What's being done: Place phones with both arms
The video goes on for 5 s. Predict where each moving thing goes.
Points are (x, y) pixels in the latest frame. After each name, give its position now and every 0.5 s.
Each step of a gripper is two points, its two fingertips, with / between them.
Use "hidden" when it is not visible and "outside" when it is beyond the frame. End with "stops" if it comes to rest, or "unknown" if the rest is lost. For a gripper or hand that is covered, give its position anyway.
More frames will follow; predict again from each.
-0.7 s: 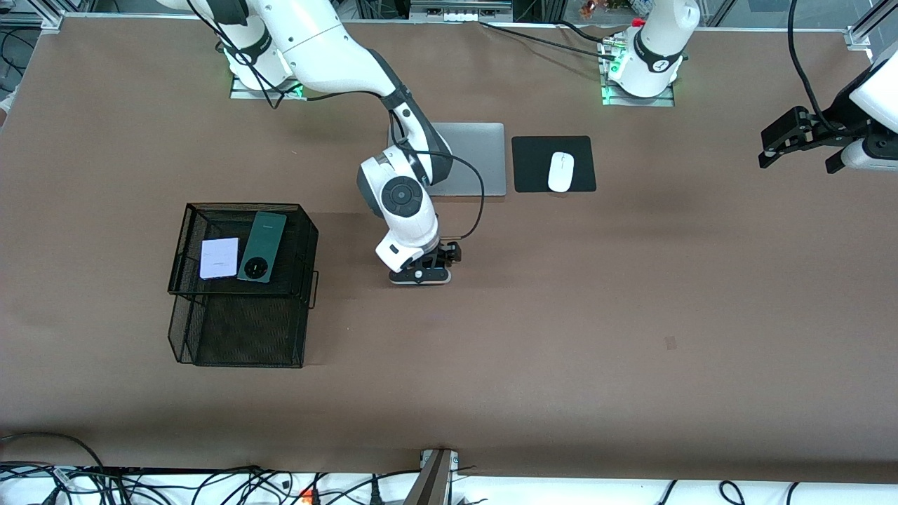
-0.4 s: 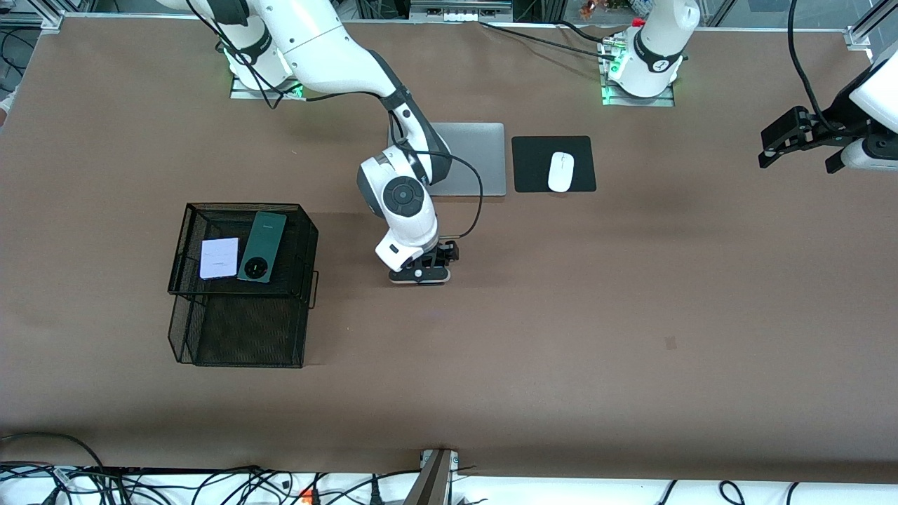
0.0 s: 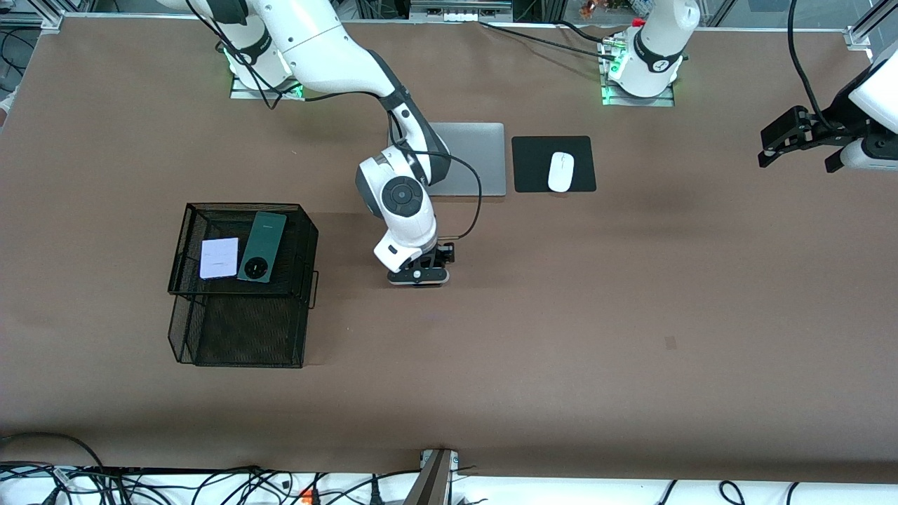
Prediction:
robot's right gripper: (411, 266)/(440, 265) (358, 288)/(392, 290) (256, 324)/(293, 323) (221, 338)/(257, 336) (228, 333)/(262, 333) (229, 332)/(265, 332) (225, 335)/(267, 335) (213, 324)/(257, 323) (186, 274)/(233, 272) (141, 242)/(194, 241) (162, 238)/(212, 237)

